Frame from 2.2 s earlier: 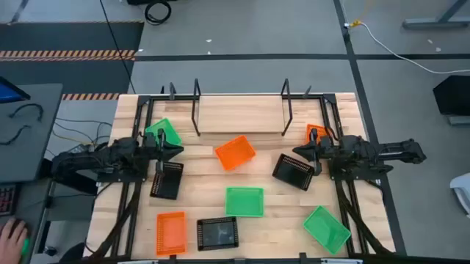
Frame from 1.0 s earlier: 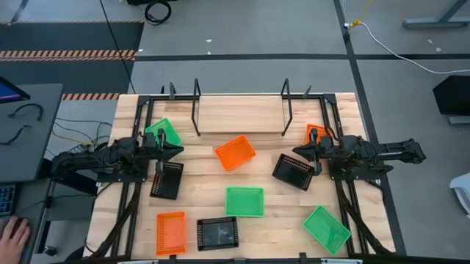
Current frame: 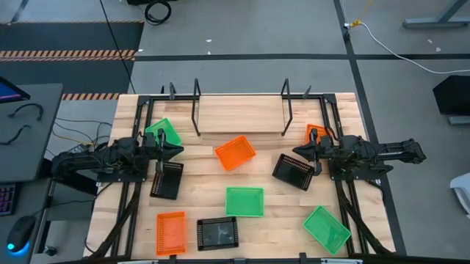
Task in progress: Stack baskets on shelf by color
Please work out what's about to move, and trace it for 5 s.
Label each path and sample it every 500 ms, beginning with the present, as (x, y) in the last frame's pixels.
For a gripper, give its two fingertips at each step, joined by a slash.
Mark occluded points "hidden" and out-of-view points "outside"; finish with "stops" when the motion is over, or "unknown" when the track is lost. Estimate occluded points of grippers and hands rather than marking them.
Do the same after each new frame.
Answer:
robot's left gripper: (184, 149)/(184, 150) (184, 149)/(184, 150) (184, 148)/(184, 150) (184, 149)/(184, 150) (184, 144)/(184, 146) (185, 143)/(185, 152) (182, 140)/(181, 150) (180, 137)/(180, 148) (186, 128)/(190, 139) (199, 132)/(201, 143) (206, 132)/(208, 144)
robot's right gripper: (292, 149)/(292, 149) (292, 149)/(292, 149) (292, 149)/(292, 149) (292, 149)/(292, 149) (297, 143)/(297, 142) (300, 140)/(300, 140) (300, 140)/(300, 140) (302, 138)/(302, 137) (294, 134)/(297, 124) (277, 134)/(280, 122) (267, 142)/(270, 130)

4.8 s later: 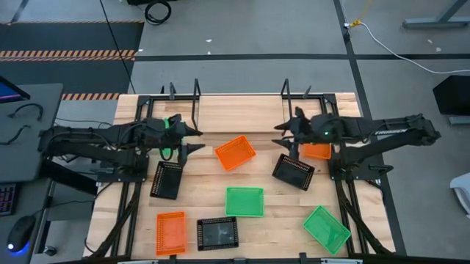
green plastic basket: (245, 202) (245, 202) (245, 202) (245, 202) (245, 202) (245, 202) (245, 202) (245, 202) (244, 202) (242, 199) (239, 191)
robot's left gripper: (204, 134)/(206, 145) (208, 126)/(210, 139) (216, 138)/(217, 151) (216, 143)/(216, 156) (214, 145)/(214, 158) (213, 145)/(214, 158) (213, 146)/(214, 158) (213, 147)/(213, 160) stops
robot's right gripper: (271, 141)/(273, 129) (265, 148)/(267, 136) (262, 161)/(263, 149) (258, 174)/(259, 162) (257, 183)/(257, 171) (255, 188)/(254, 176) (262, 205)/(258, 193) (269, 207)/(261, 198) (264, 208)/(258, 202) (259, 207)/(256, 204) (251, 205)/(251, 205)

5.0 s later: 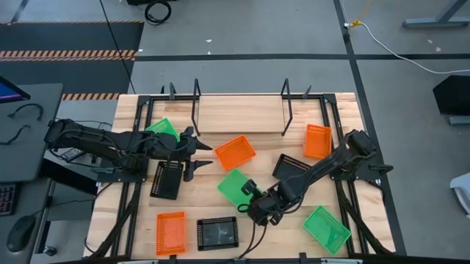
green plastic basket: (239, 191) (238, 153) (237, 119) (241, 111) stops
robot's left gripper: (213, 149)/(213, 162) (212, 145)/(213, 158) (202, 148)/(203, 160) stops
robot's right gripper: (251, 205)/(251, 205) (242, 169)/(242, 169) (237, 135)/(237, 134) (239, 124)/(239, 124) (239, 126)/(239, 125) (237, 127)/(238, 122) (232, 142)/(233, 136) (230, 162)/(231, 155) (226, 161)/(229, 155) (220, 161)/(224, 155) (218, 167)/(221, 161)

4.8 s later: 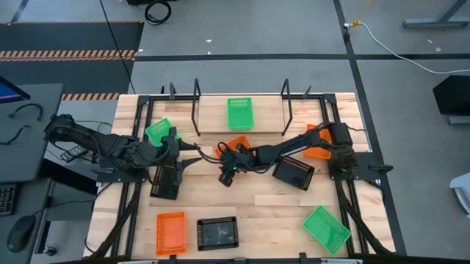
orange plastic basket: (235, 153) (233, 150) (236, 158) (237, 159) (238, 160) (240, 162) (251, 146) (260, 130) (267, 117) (270, 115) (272, 113)
robot's right gripper: (220, 168)/(223, 162) (222, 170)/(225, 164) (235, 181)/(238, 175) (235, 183)/(236, 175) (233, 182)/(234, 176) (238, 179)/(238, 179) (247, 171)/(247, 170) (265, 137)/(265, 137) (264, 133)/(264, 133) (268, 129)/(268, 128) (270, 127)/(270, 127)

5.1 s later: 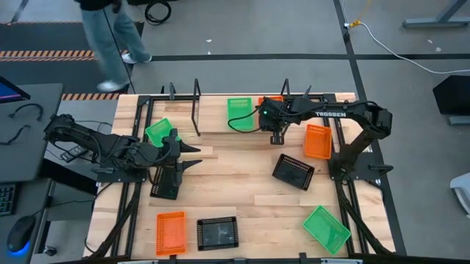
robot's left gripper: (201, 150)/(202, 160) (201, 150)/(202, 160) (201, 150)/(202, 160) (201, 150)/(202, 160) (201, 150)/(202, 160) (201, 150)/(202, 160) (201, 150)/(202, 160) (201, 150)/(202, 160) (202, 154)/(202, 164) (202, 160)/(202, 170) (192, 175)/(194, 183)
robot's right gripper: (269, 127)/(269, 126) (271, 127)/(271, 126) (271, 128)/(271, 126) (269, 128)/(269, 127) (270, 126)/(270, 125) (269, 127)/(269, 126) (269, 128)/(269, 125) (265, 132)/(266, 126) (258, 169)/(257, 162) (248, 177)/(247, 170) (251, 186)/(249, 180)

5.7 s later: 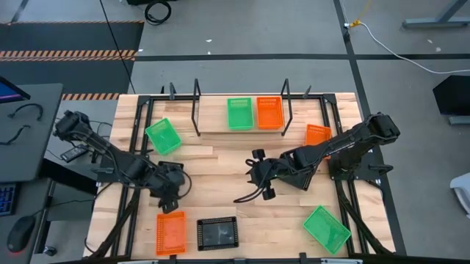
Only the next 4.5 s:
black plastic basket: (167, 180) (167, 180) (167, 180) (167, 180) (173, 180) (199, 156) (210, 130) (211, 118) (211, 112) (210, 111)
robot's left gripper: (179, 192)/(180, 200) (168, 201)/(167, 209) (164, 196)/(164, 203) (166, 192)/(165, 200) (170, 198)/(170, 198) (199, 173)/(199, 173) (210, 148)/(210, 148) (214, 130)/(214, 130) stops
robot's right gripper: (247, 181)/(246, 174) (248, 183)/(247, 176) (249, 184)/(248, 177) (249, 185)/(247, 178) (248, 186)/(247, 179) (251, 186)/(250, 179) (254, 185)/(252, 178) (249, 174)/(248, 168) (250, 166)/(249, 160) (250, 165)/(248, 158)

